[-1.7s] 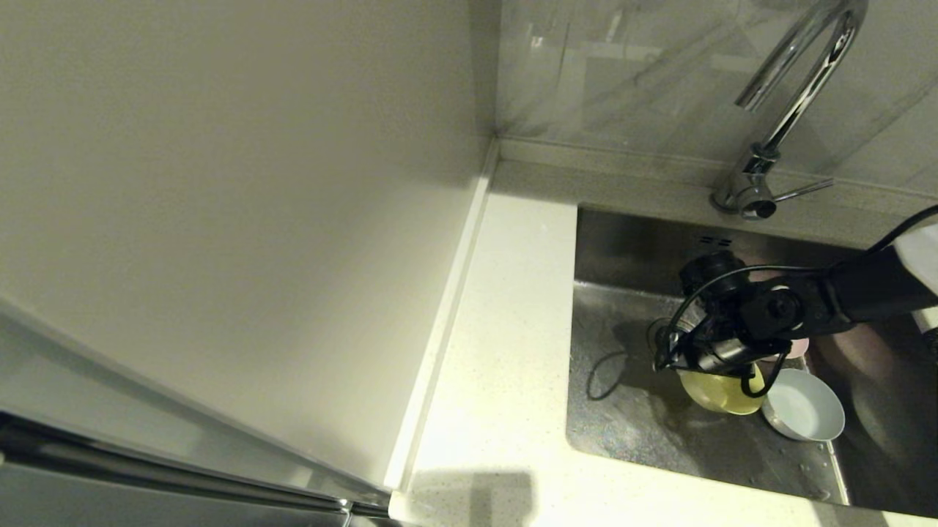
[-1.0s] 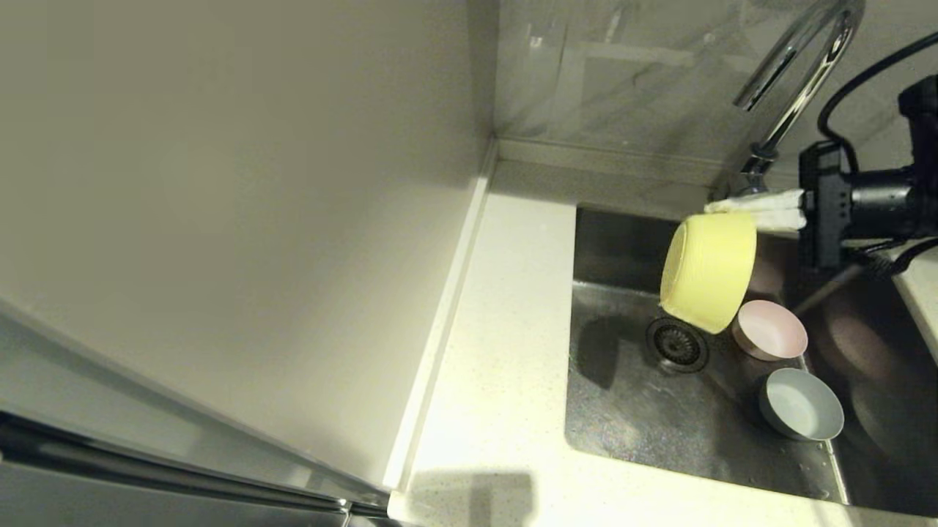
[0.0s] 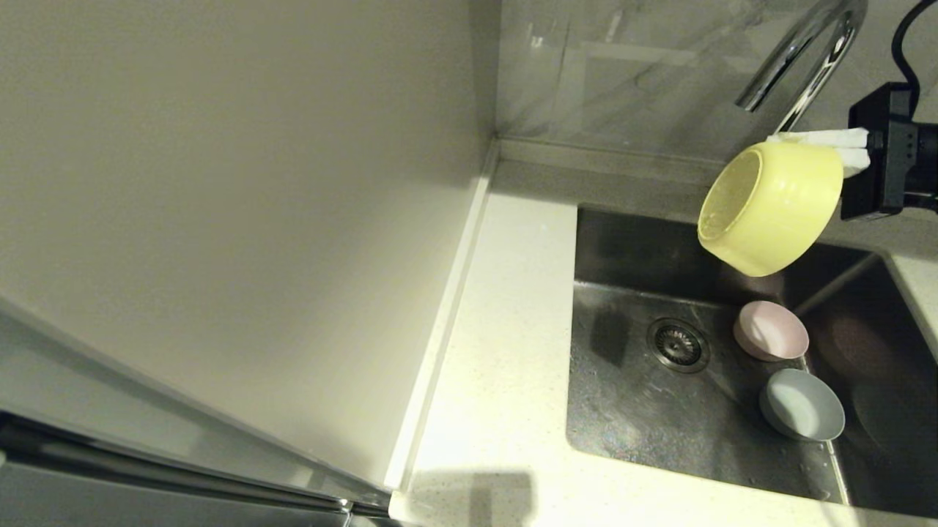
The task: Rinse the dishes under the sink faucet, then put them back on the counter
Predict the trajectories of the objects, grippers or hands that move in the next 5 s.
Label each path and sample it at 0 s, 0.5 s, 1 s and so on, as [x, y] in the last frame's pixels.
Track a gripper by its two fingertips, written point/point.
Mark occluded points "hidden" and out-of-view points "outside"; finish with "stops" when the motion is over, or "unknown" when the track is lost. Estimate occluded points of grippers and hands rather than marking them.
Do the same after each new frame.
yellow bowl: [771, 208] [874, 185] [900, 172] [920, 161] [937, 153] [932, 171] [934, 170] [936, 169] [937, 173] [936, 196] [928, 146]
robot's right gripper: [747, 134]/[746, 137] [882, 114]/[881, 117] outside outside outside outside outside outside outside outside outside

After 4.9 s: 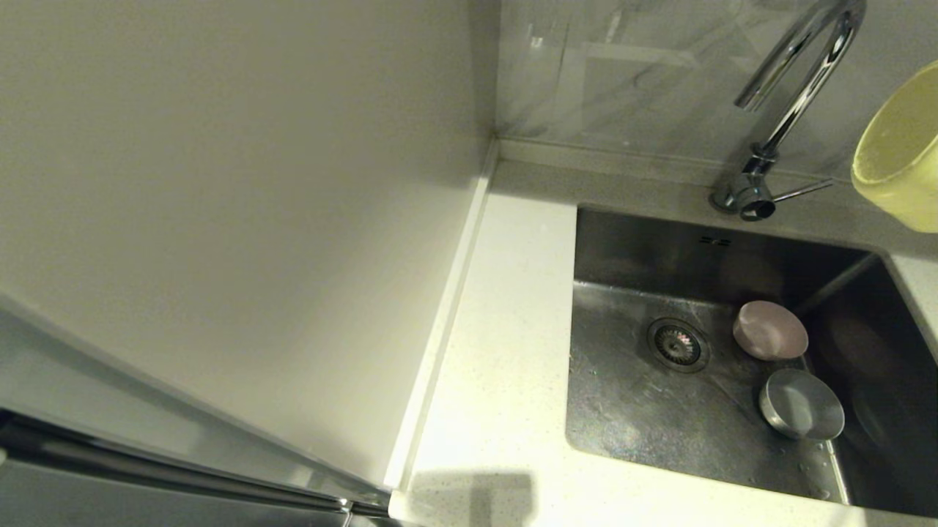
yellow bowl: [928, 146] hidden hidden [937, 234] hidden hidden hidden hidden [937, 269] stops
robot's right gripper: outside [878, 162]/[878, 163] [936, 238]/[937, 237] [932, 255]/[934, 254] outside [928, 271]/[931, 271] [902, 262]/outside [903, 222]/outside [881, 248]/outside [858, 303]/[913, 291] [831, 359]/[877, 345]

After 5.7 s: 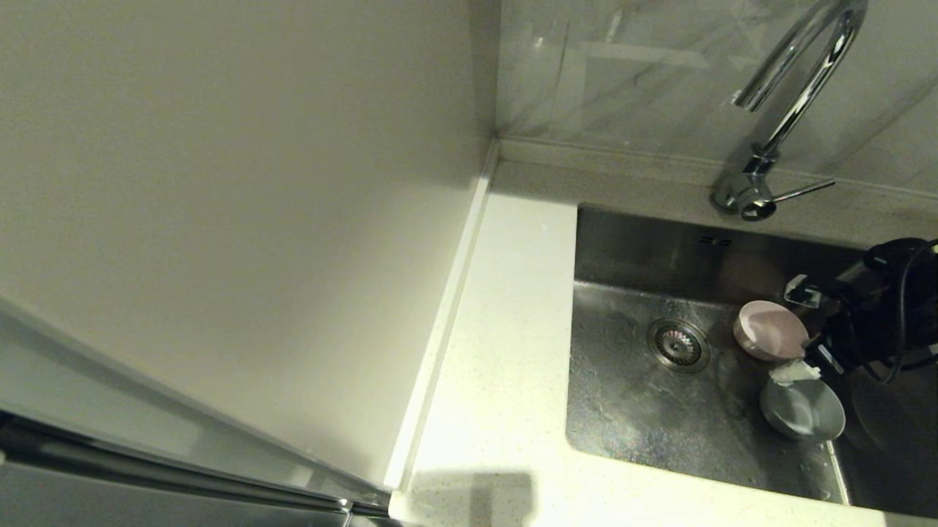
pink bowl: [771, 331] [771, 331] [771, 331] [771, 331] [772, 331] [777, 329] [784, 328] [782, 338] [781, 348] [783, 351] [792, 343]
pale blue bowl: [802, 405] [802, 405] [802, 405] [802, 405] [802, 405] [802, 405] [802, 407] [805, 417] [807, 427] stops
robot's right gripper: [761, 356]/[793, 332] [733, 357]/[764, 332] [711, 339]/[743, 313] [709, 327]/[742, 303] [719, 322]/[747, 303] [740, 318]/[741, 317] [747, 318]/[748, 318] [753, 346]/[755, 345] [750, 334]/[751, 334] [744, 298]/[745, 298] [764, 225]/[764, 227]

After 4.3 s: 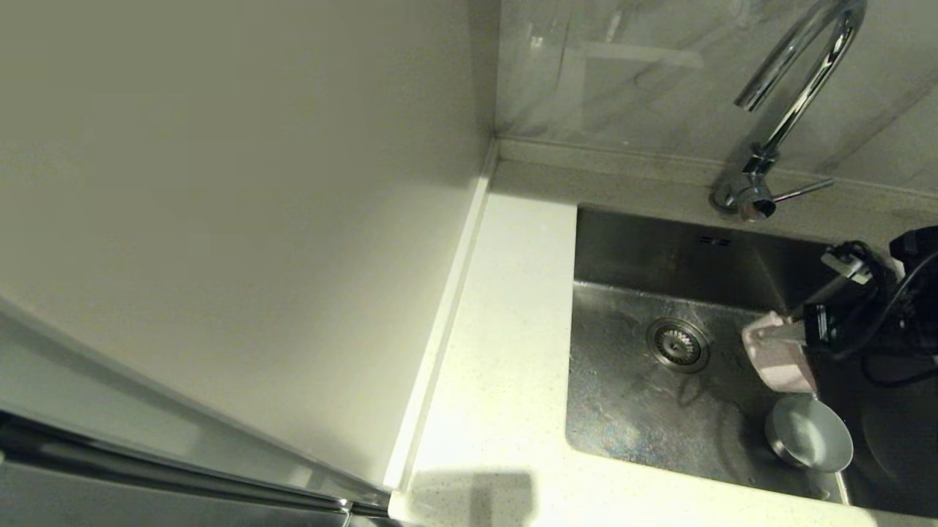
pink bowl: [780, 354] [789, 345] [799, 337] [830, 407] [925, 341] hidden hidden hidden hidden hidden hidden
robot's right gripper: [748, 318]/[749, 318] [761, 244]/[761, 246] [750, 233]/[750, 235] [768, 311]/[769, 313] [902, 310]/[904, 310] outside outside outside outside [919, 301]/[921, 300] [921, 298]/[924, 298]

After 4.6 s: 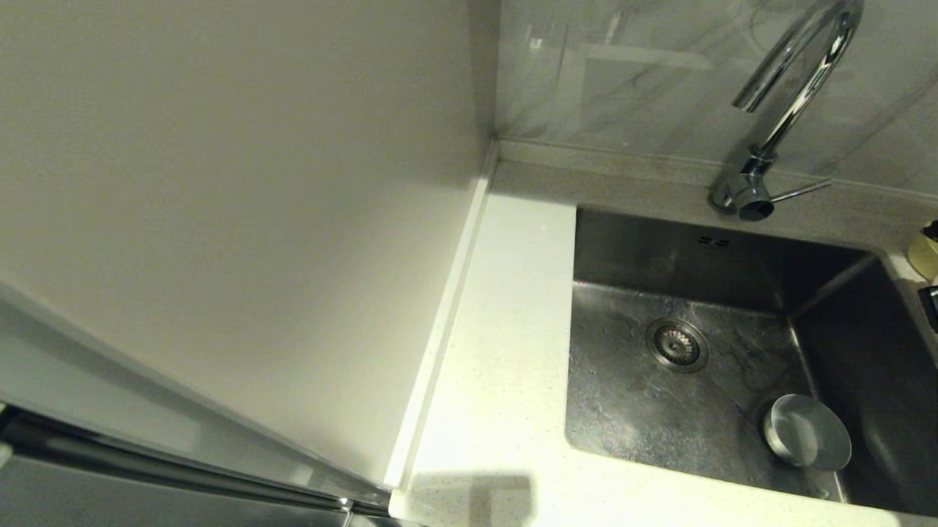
robot's right gripper: [917, 300]/[919, 300] [925, 295]/[927, 295] outside outside outside [932, 293]/outside [937, 267]/outside [839, 291]/[918, 279] [794, 358]/[865, 341] [773, 388]/[843, 375] [709, 380]/[779, 383]

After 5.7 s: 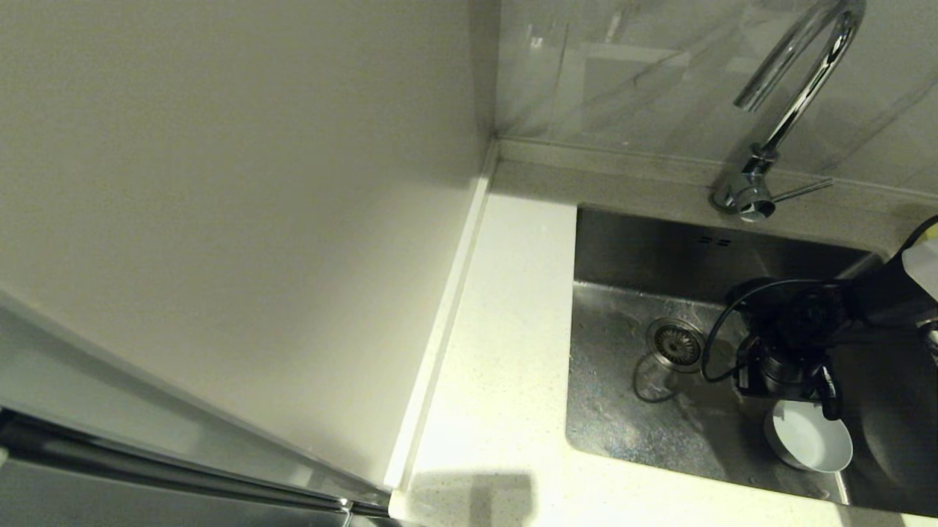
pale blue bowl: [809, 433] [809, 433] [809, 433] [814, 436] [840, 439] [856, 418] [790, 385] [703, 343] [745, 230] [809, 210] [876, 203]
robot's right gripper: [733, 376]/[803, 385] [745, 386]/[815, 396] [743, 390]/[811, 400] [763, 395]/[819, 404] [793, 393]/[801, 395] [793, 379]/[796, 379] [749, 369]/[752, 369] [663, 281]/[665, 283] [701, 156]/[701, 159] [719, 162]/[719, 165] [816, 136]/[815, 140]

